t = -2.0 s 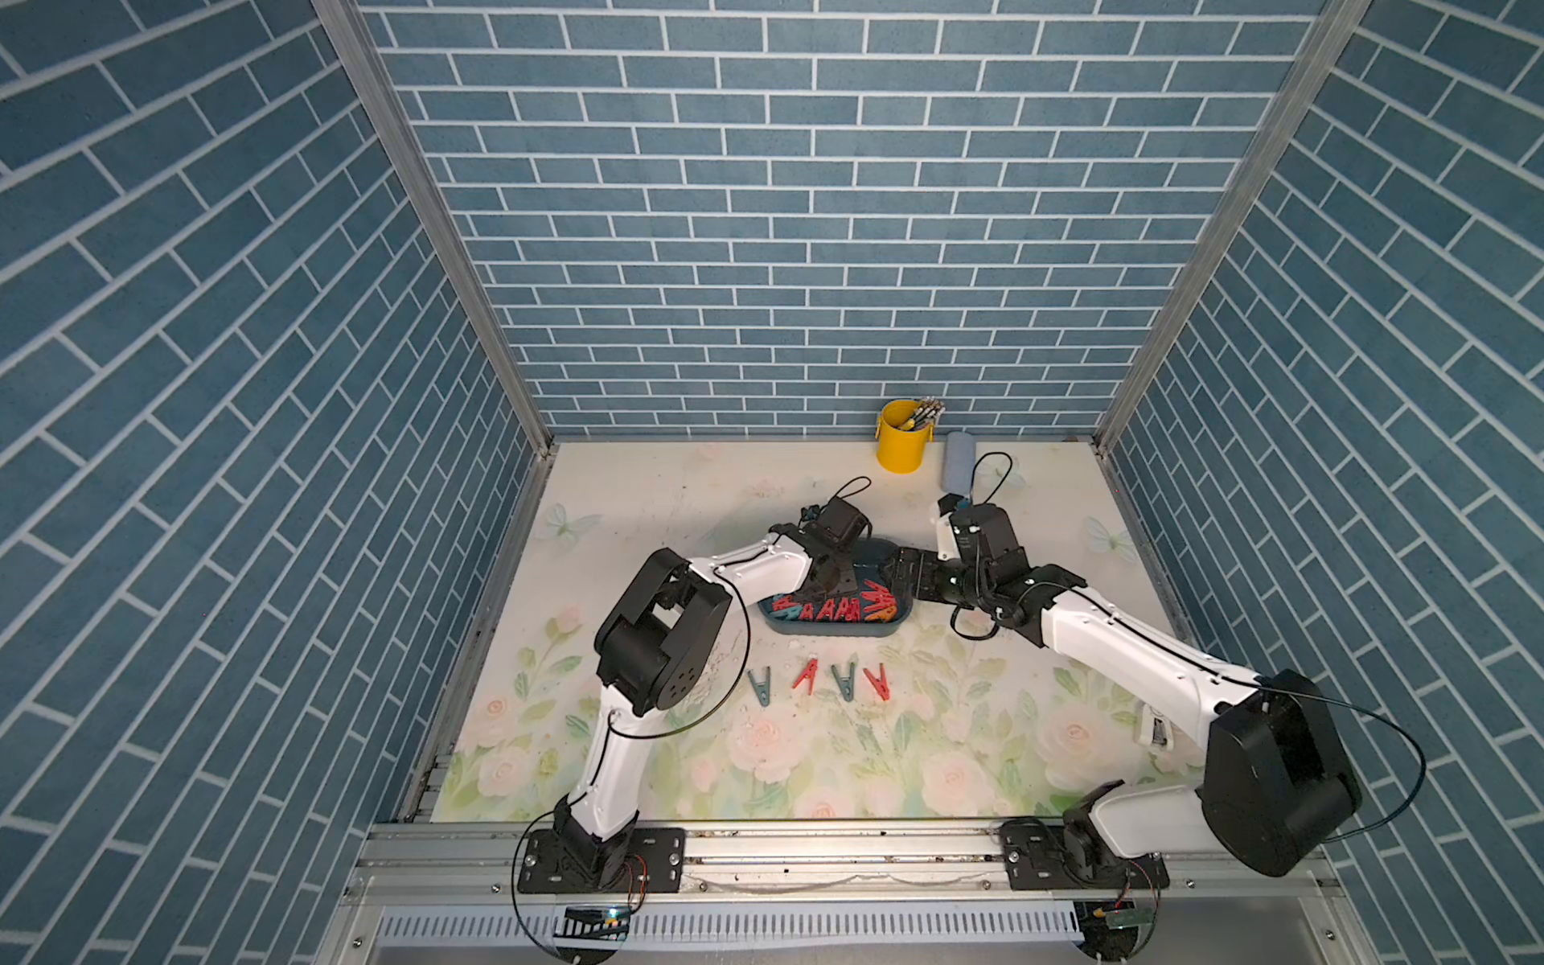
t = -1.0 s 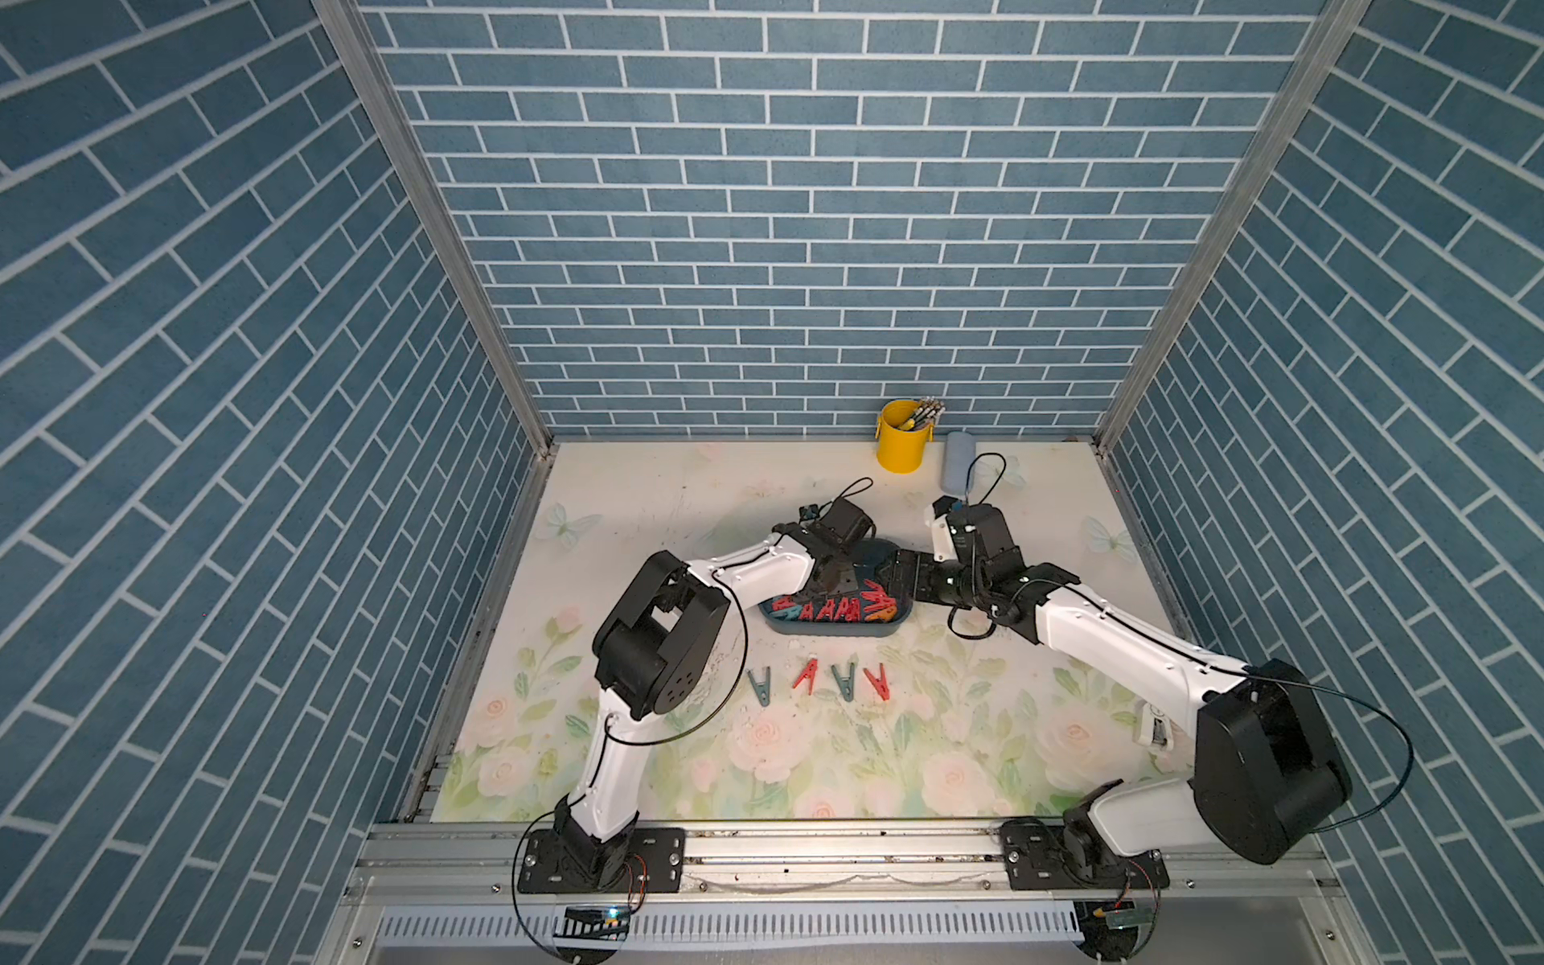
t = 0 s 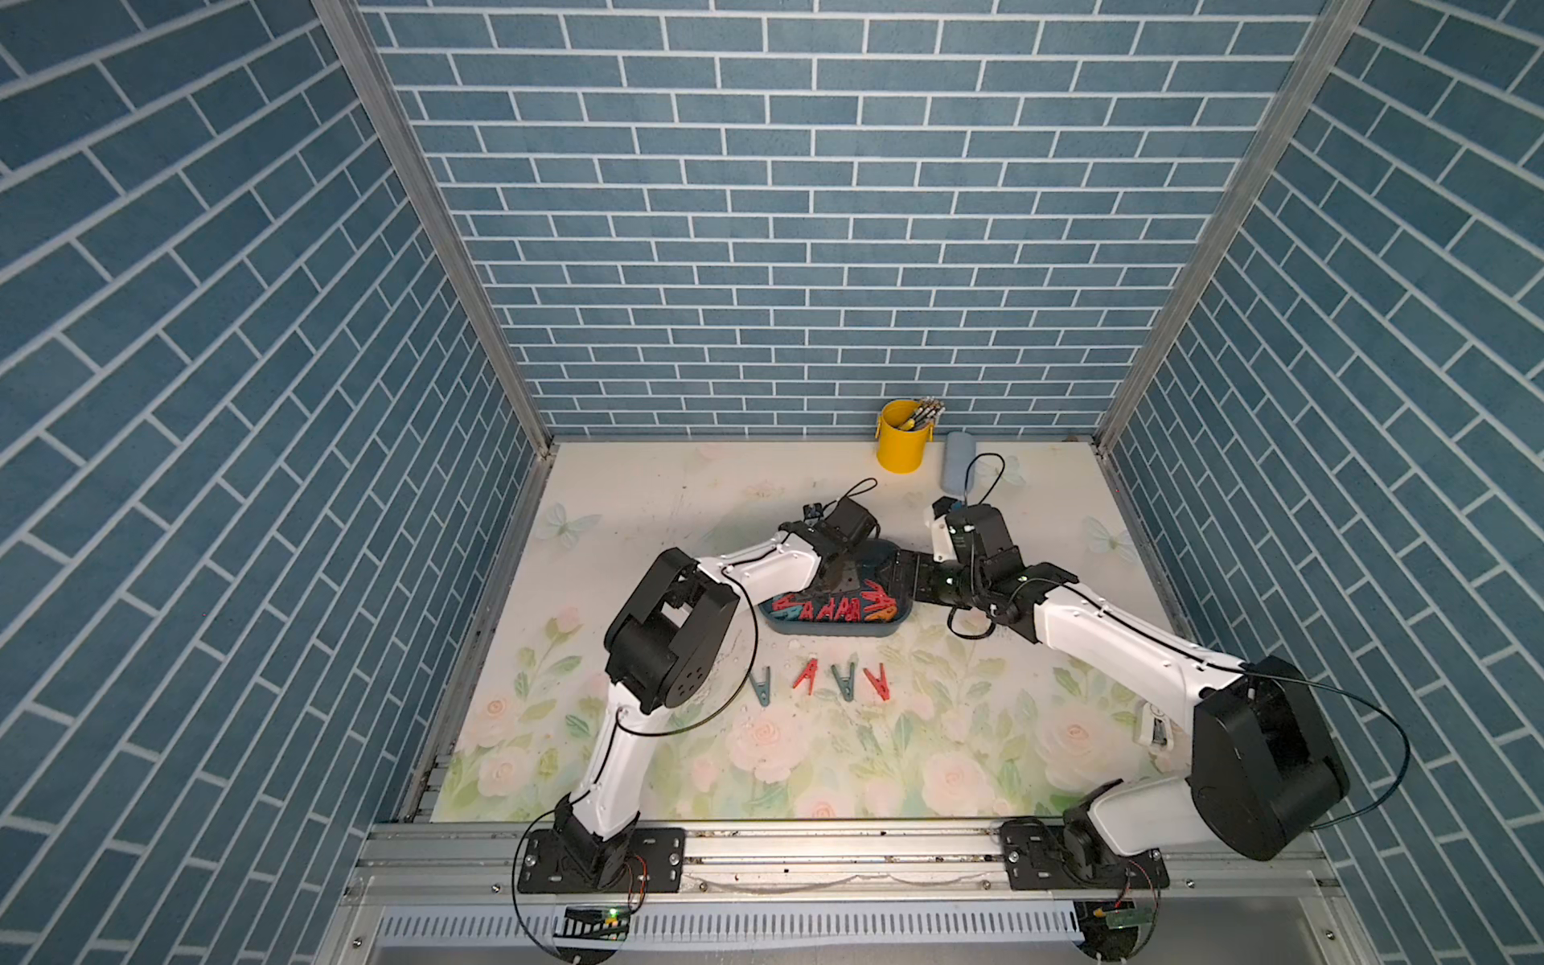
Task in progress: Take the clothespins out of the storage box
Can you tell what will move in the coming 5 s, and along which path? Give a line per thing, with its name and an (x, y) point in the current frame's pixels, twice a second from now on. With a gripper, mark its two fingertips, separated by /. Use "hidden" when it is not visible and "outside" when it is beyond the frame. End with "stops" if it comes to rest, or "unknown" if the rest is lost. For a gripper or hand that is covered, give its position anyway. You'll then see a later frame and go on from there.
robot's left gripper: (811, 586)/(845, 579) (817, 587)/(833, 584) (821, 586)/(824, 586) (807, 568)/(810, 567) (734, 631)/(738, 631) (702, 694)/(705, 694) (696, 699)/(721, 695) (704, 650)/(766, 642) (731, 609)/(793, 603) stops
robot's right gripper: (876, 571)/(925, 579) (876, 570)/(925, 578) (875, 570)/(924, 578) (861, 557)/(905, 563) (823, 576)/(866, 576) (804, 580)/(848, 578) (806, 570)/(850, 568) (835, 566)/(852, 563) (857, 574)/(872, 569) (863, 586)/(878, 581) (867, 583)/(870, 582)

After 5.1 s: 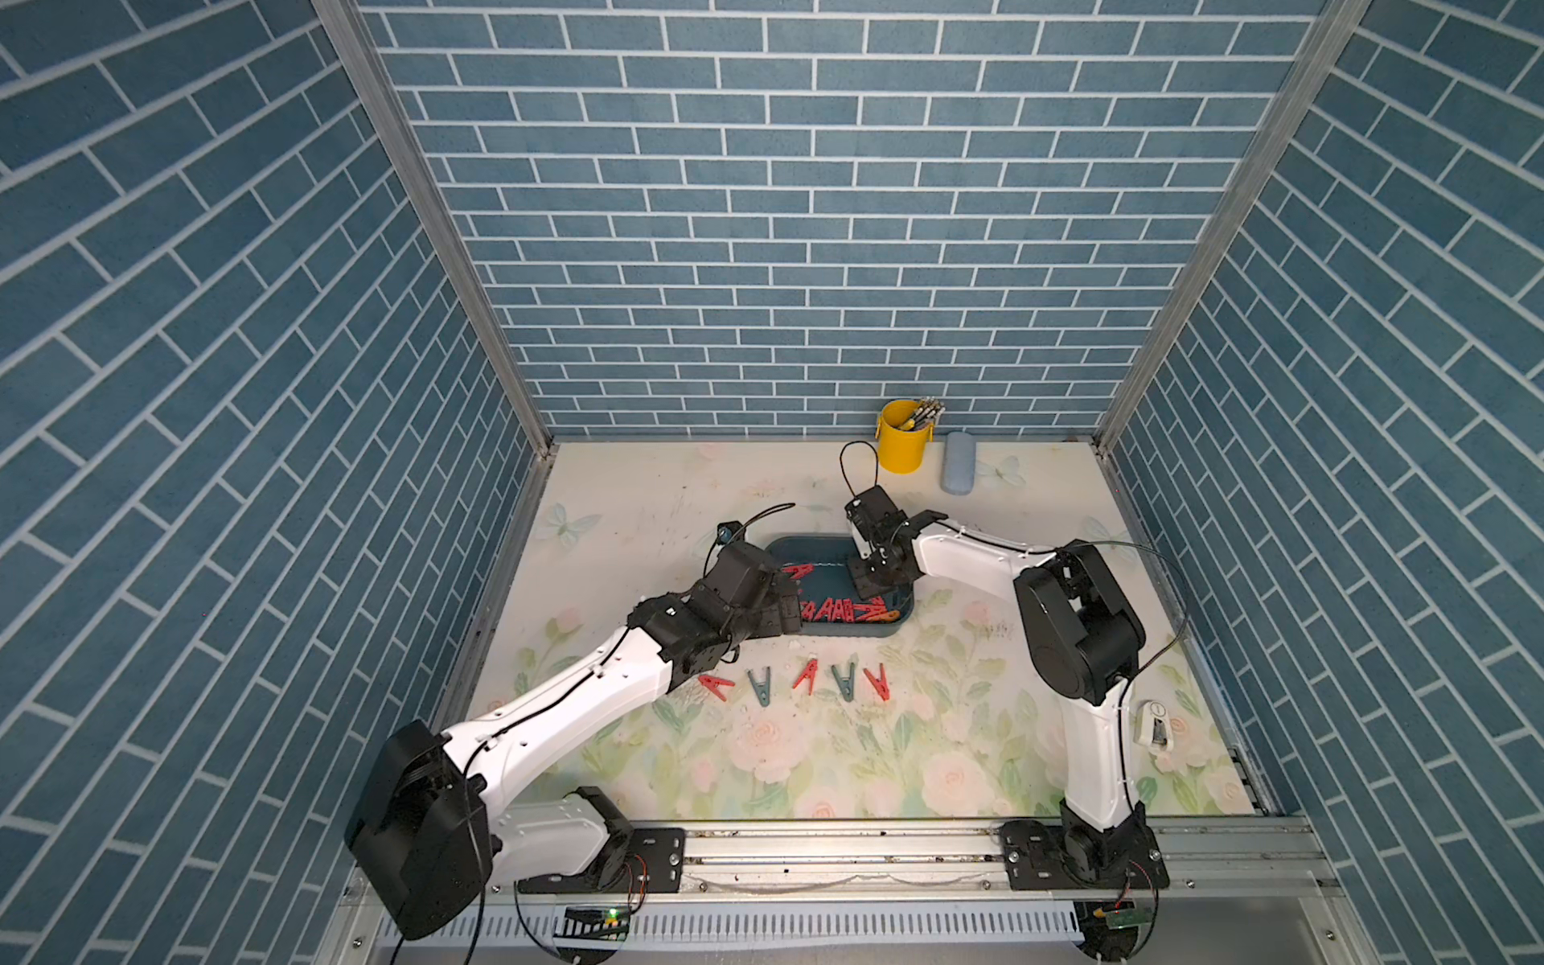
red clothespin: (878, 596) (882, 586) (889, 606) (899, 648) (910, 690) stops
robot's left gripper: (734, 604)/(795, 597) (741, 601)/(802, 593) (761, 589)/(820, 587) (757, 579)/(817, 576) (747, 576)/(807, 572) (766, 584)/(811, 586) (785, 578)/(806, 581) (786, 586)/(803, 589) (796, 590)/(813, 592) stops
robot's right gripper: (867, 582)/(869, 581) (871, 551)/(874, 550) (912, 617)/(916, 617) (917, 673)/(920, 674) (905, 670)/(921, 674) (878, 601)/(921, 610) (870, 572)/(925, 580) stops

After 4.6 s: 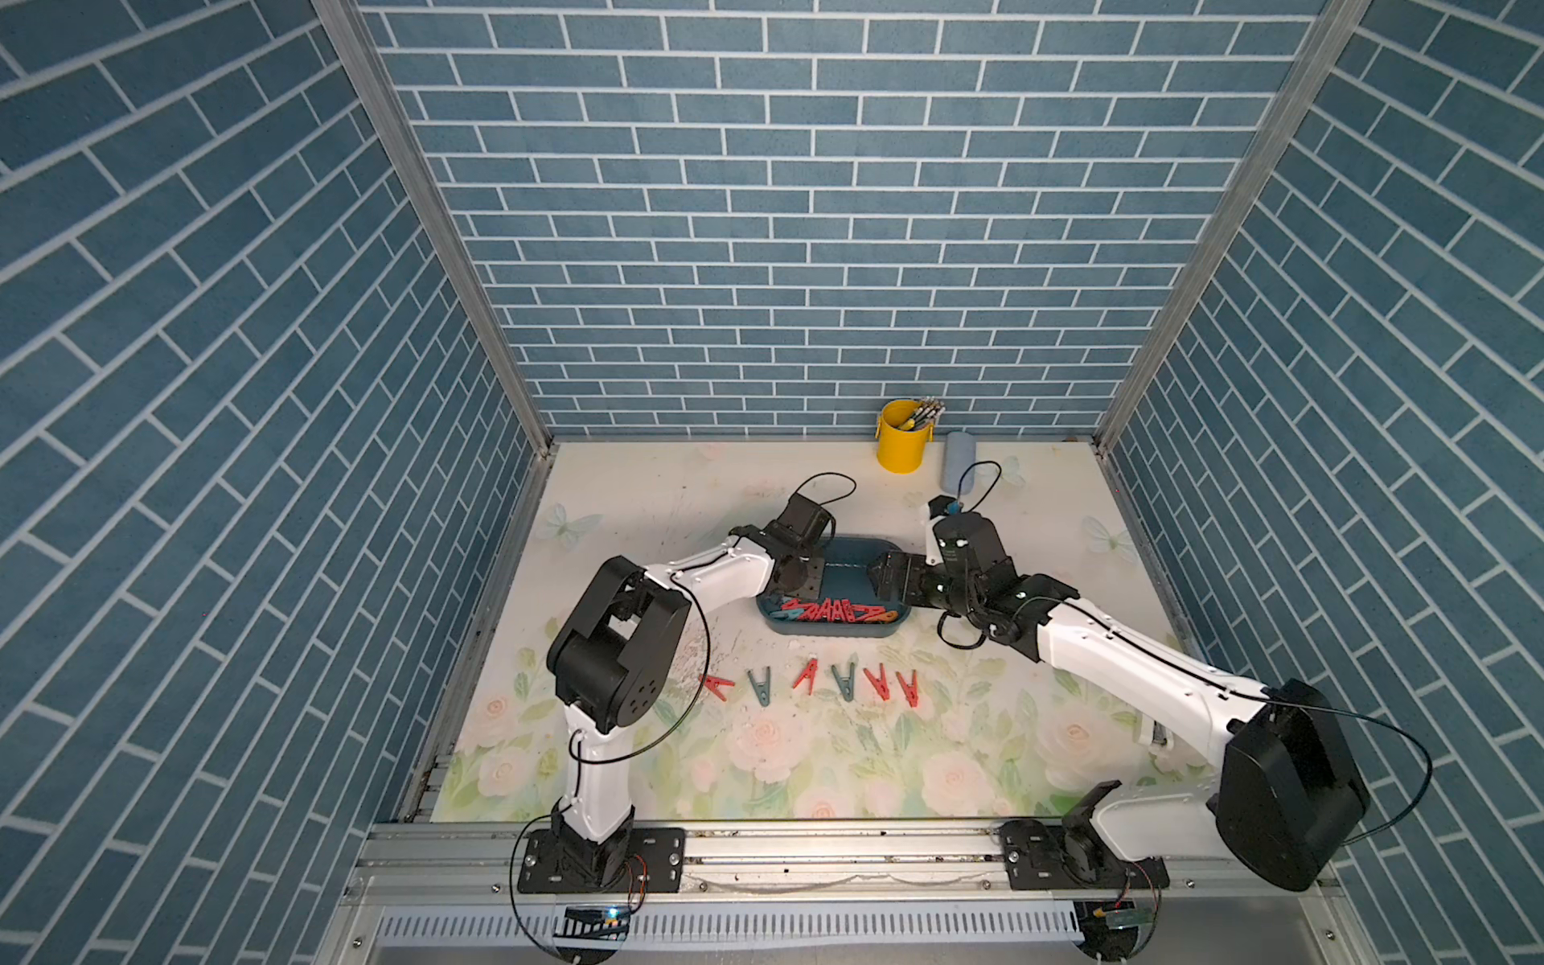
turquoise clothespin: hidden hidden hidden hidden hidden hidden (830, 589) (828, 589) (810, 584) (789, 579) hidden
robot's left gripper: (792, 579)/(809, 582) (803, 581)/(818, 585) (805, 587)/(816, 591) (807, 584)/(812, 585) (807, 556)/(812, 557) (813, 570)/(818, 570) (834, 569)/(846, 570) (830, 568)/(844, 569) (831, 566)/(834, 567) (789, 551)/(792, 551) (698, 616)/(702, 615)
robot's right gripper: (868, 567)/(921, 574) (863, 575)/(916, 581) (863, 576)/(914, 582) (860, 577)/(911, 583) (844, 568)/(892, 573) (840, 567)/(888, 572) (878, 564)/(928, 574) (877, 568)/(926, 578) (871, 566)/(918, 575) (839, 568)/(884, 572) (787, 581)/(831, 578)

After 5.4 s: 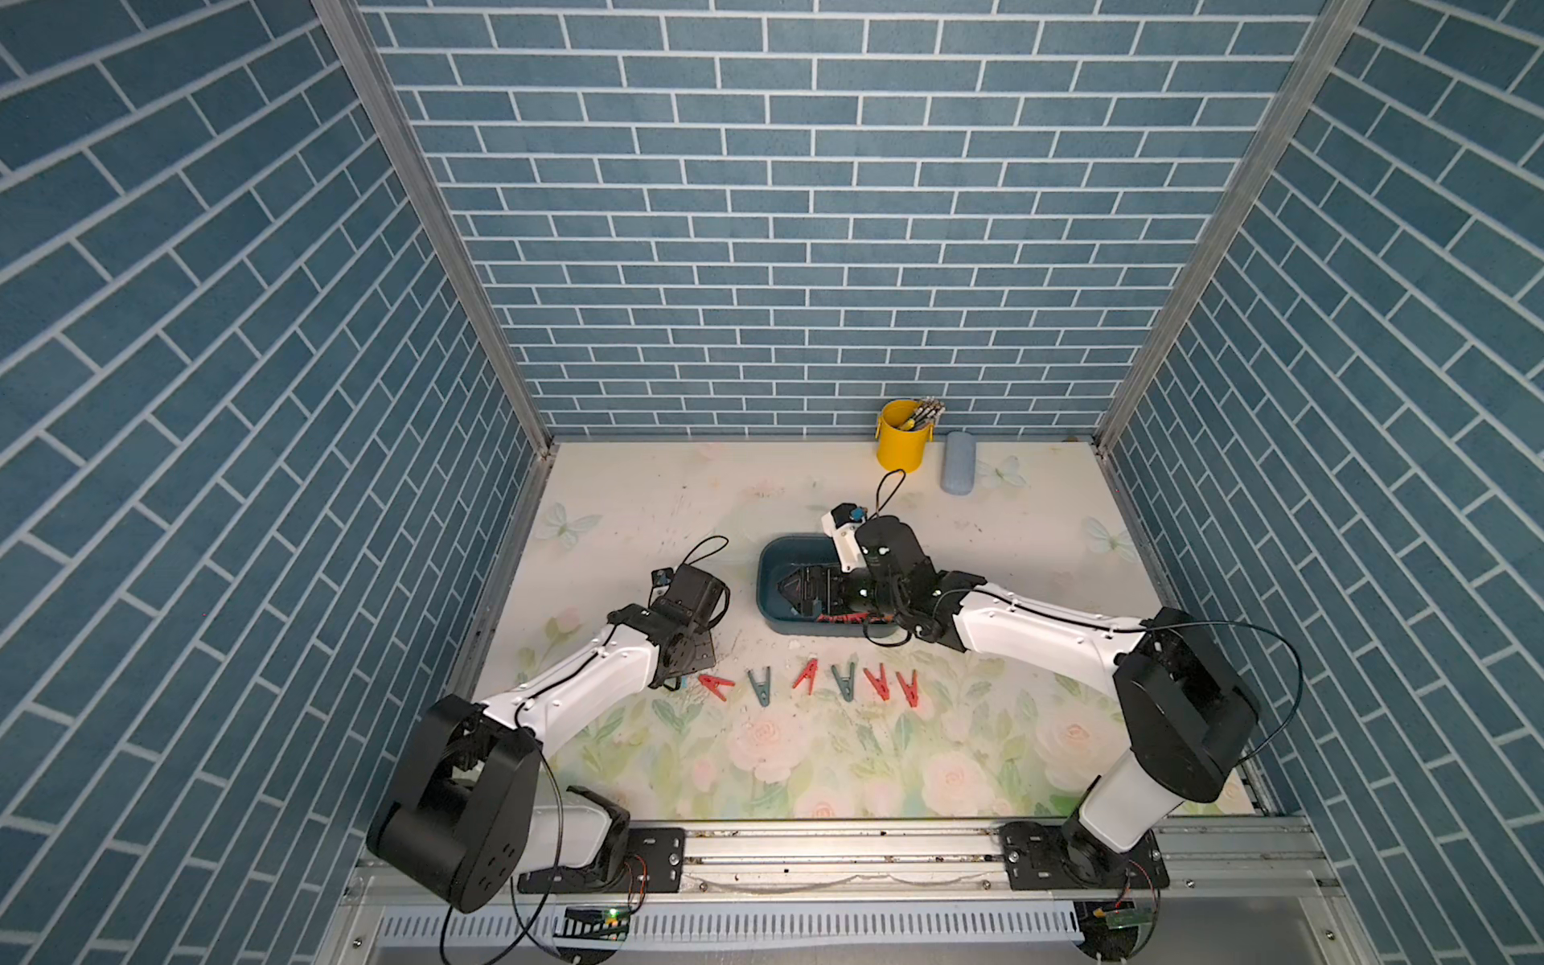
red clothespin: (859, 610) (859, 610) (859, 610) (859, 610) (861, 610) (873, 603) (905, 617) (938, 655) (936, 682) stops
robot's left gripper: (679, 655)/(682, 654) (678, 667)/(687, 665) (661, 648)/(716, 632) (677, 620)/(736, 601) (678, 619)/(737, 601) (688, 612)/(746, 595) (732, 574)/(788, 565) (766, 566)/(823, 562) (768, 567)/(825, 564) (769, 568)/(826, 565) (781, 570)/(838, 569)
robot's right gripper: (777, 587)/(822, 583) (792, 581)/(843, 578) (835, 582)/(863, 581) (843, 583)/(866, 582) (849, 592)/(858, 591) (856, 569)/(865, 568) (902, 581)/(910, 581) (941, 663)/(949, 663) (936, 674)/(943, 675) (937, 676)/(956, 681) (934, 615)/(968, 623)

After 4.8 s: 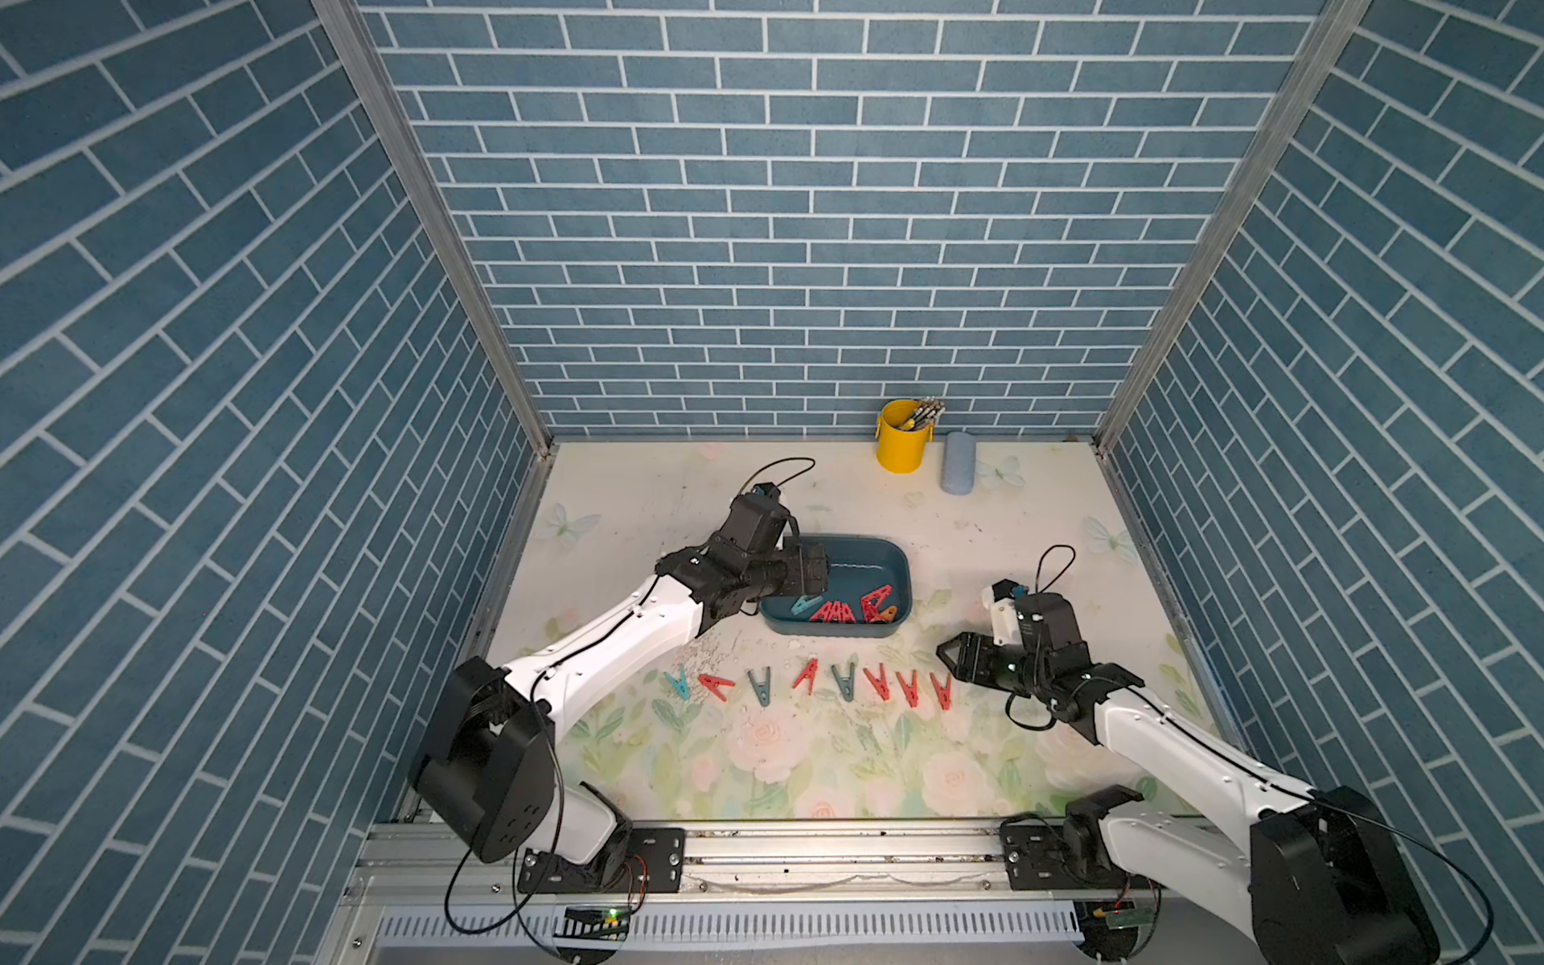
robot's left gripper: (772, 567)/(829, 565) (793, 571)/(836, 572) (797, 579)/(810, 581) (791, 585)/(804, 588) (797, 582)/(801, 583) (800, 562)/(804, 562) (751, 584)/(755, 583) (676, 632)/(680, 631) (684, 663)/(688, 662) (728, 718)/(732, 717) (733, 750)/(739, 748)
robot's right gripper: (938, 650)/(966, 657) (920, 579)/(965, 587) (900, 554)/(943, 561) (894, 553)/(935, 558) (893, 554)/(935, 560) (882, 561)/(923, 563) (841, 576)/(880, 571) (818, 574)/(855, 567) stops

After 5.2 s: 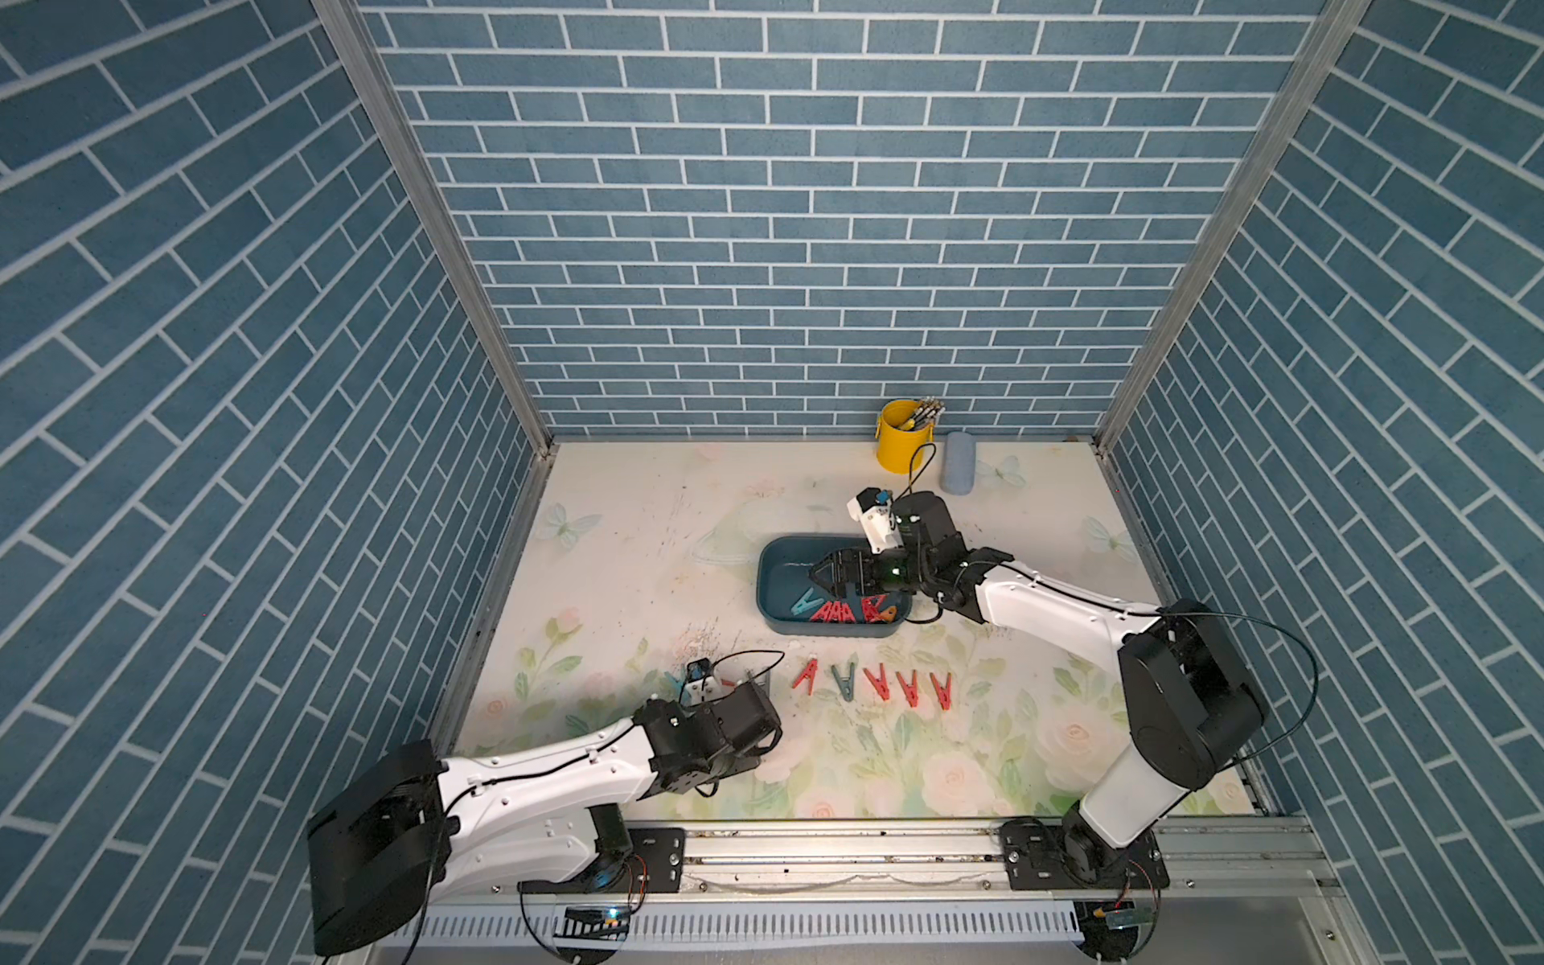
robot's left gripper: (721, 753)/(750, 744) (706, 668)/(766, 646) (697, 611)/(756, 596) (702, 589)/(759, 577) (704, 588)/(761, 578) (705, 588)/(762, 578) (724, 582)/(778, 574) stops
robot's right gripper: (808, 574)/(849, 569) (823, 575)/(873, 575) (823, 592)/(876, 600) (826, 590)/(880, 601) (815, 584)/(868, 595) (800, 556)/(852, 562) (849, 577)/(865, 578) (865, 580)/(875, 580) (873, 588)/(877, 588) (872, 580)/(875, 580) (866, 622)/(869, 622)

